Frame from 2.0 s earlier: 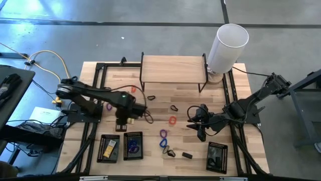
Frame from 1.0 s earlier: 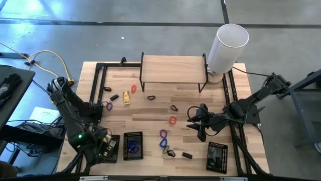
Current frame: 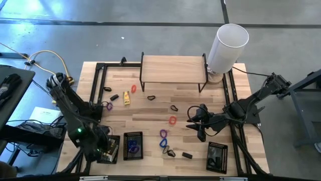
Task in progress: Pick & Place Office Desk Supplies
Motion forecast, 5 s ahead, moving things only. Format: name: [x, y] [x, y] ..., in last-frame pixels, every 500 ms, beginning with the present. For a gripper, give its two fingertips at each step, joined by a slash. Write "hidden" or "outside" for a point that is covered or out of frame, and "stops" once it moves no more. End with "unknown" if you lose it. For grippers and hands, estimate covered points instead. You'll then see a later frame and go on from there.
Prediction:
robot's left gripper: [107, 146]/[112, 148] [112, 115]/[116, 116] [117, 98]/[122, 100] [113, 95]/[119, 96] [110, 96]/[115, 96] [111, 97]/[115, 100] [110, 96]/[114, 99] [109, 97]/[113, 100] [111, 97]/[115, 99] stops

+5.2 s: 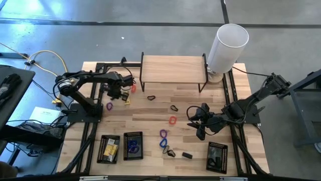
small black rectangular stick: [114, 97] hidden [135, 106] [148, 117] [162, 125] [166, 124] stops
robot's left gripper: [113, 97]/[114, 97] [113, 100]/[113, 100] [125, 100]/[126, 100] [148, 125]/[148, 125] [167, 125]/[167, 125] stops
robot's right gripper: [187, 124]/[188, 120] [187, 124]/[188, 120] [185, 124]/[186, 120] [179, 116]/[179, 111] [171, 119]/[172, 114] [168, 123]/[168, 119] [165, 124]/[165, 120] [164, 123]/[164, 118] stops

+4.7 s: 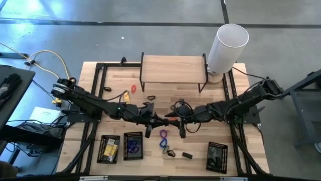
small black rectangular stick: [166, 122] [166, 122] [166, 122] [167, 122] hidden hidden hidden hidden hidden [214, 153] [214, 153]
robot's left gripper: [167, 123]/[167, 123] [167, 123]/[167, 123] [167, 123]/[167, 123] [167, 121]/[167, 126] [166, 122]/[167, 127] [165, 128]/[165, 133] [163, 135]/[162, 140] [161, 139]/[160, 144] [159, 141]/[157, 146] [150, 136]/[148, 141] [142, 142]/[141, 148]
robot's right gripper: [164, 121]/[164, 117] [164, 121]/[164, 118] [165, 121]/[165, 121] [169, 125]/[169, 125] [205, 148]/[205, 148] [222, 156]/[222, 156] [218, 155]/[218, 155] [211, 153]/[214, 149] [201, 150]/[205, 146] [179, 146]/[179, 141] [172, 131]/[173, 125]

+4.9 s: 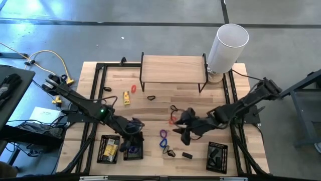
red hair tie: [173, 120] hidden hidden hidden hidden hidden hidden [171, 135] [168, 135] [165, 135] [162, 134]
robot's left gripper: [144, 141]/[142, 147] [142, 143]/[140, 148] [145, 137]/[144, 143] [142, 142]/[142, 148] [142, 141]/[143, 146] [143, 145]/[143, 151] [146, 142]/[146, 147] [155, 133]/[153, 140] [160, 124]/[158, 132] [160, 127]/[158, 134] [162, 131]/[159, 138]
robot's right gripper: [172, 130]/[174, 125] [170, 127]/[172, 122] [171, 126]/[173, 121] [171, 124]/[173, 119] [171, 125]/[173, 120] [172, 126]/[173, 123] [174, 125]/[174, 125] [172, 135]/[172, 135] [166, 142]/[166, 142] [163, 137]/[163, 137] [162, 139]/[162, 139]

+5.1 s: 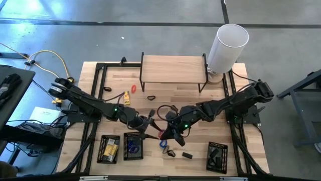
red hair tie: [161, 135] [161, 135] [161, 135] [156, 137] [135, 139] [127, 142] hidden hidden [132, 139] stops
robot's left gripper: [163, 133]/[160, 139] [164, 134]/[161, 139] [162, 136]/[162, 137] [156, 137]/[156, 137] [131, 141]/[131, 141] [128, 142]/[128, 142] [132, 141]/[132, 142] [133, 140]/[134, 145] [125, 121]/[128, 124] [121, 97]/[126, 98] [119, 95]/[125, 97]
robot's right gripper: [161, 139]/[161, 139] [161, 138]/[161, 138] [161, 138]/[160, 138] [161, 142]/[160, 136] [161, 142]/[159, 134] [161, 143]/[160, 135] [163, 144]/[161, 136] [165, 144]/[163, 136] [162, 138]/[161, 130] [161, 130]/[161, 122] [162, 127]/[162, 120]

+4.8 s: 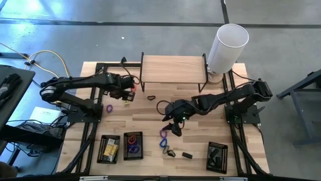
yellow glue tube: [126, 98] [126, 98] [126, 98] [126, 98] [126, 98] [126, 100] [125, 109] [124, 118] [119, 130] [111, 141] [110, 145]
robot's left gripper: [120, 96]/[125, 97] [119, 95]/[127, 96] [121, 98]/[129, 98] [123, 99]/[131, 99] [123, 100]/[130, 101] [123, 100]/[127, 100] [121, 103]/[125, 104] [121, 120]/[124, 121] [118, 135]/[121, 137] [104, 151]/[108, 152] [104, 153]/[108, 155]
robot's right gripper: [162, 129]/[162, 121] [162, 127]/[162, 120] [164, 129]/[164, 121] [164, 129]/[164, 122] [164, 129]/[164, 122] [164, 129]/[164, 122] [164, 129]/[164, 122] [164, 129]/[163, 122] [165, 132]/[164, 124] [166, 136]/[165, 128] [166, 140]/[165, 132]

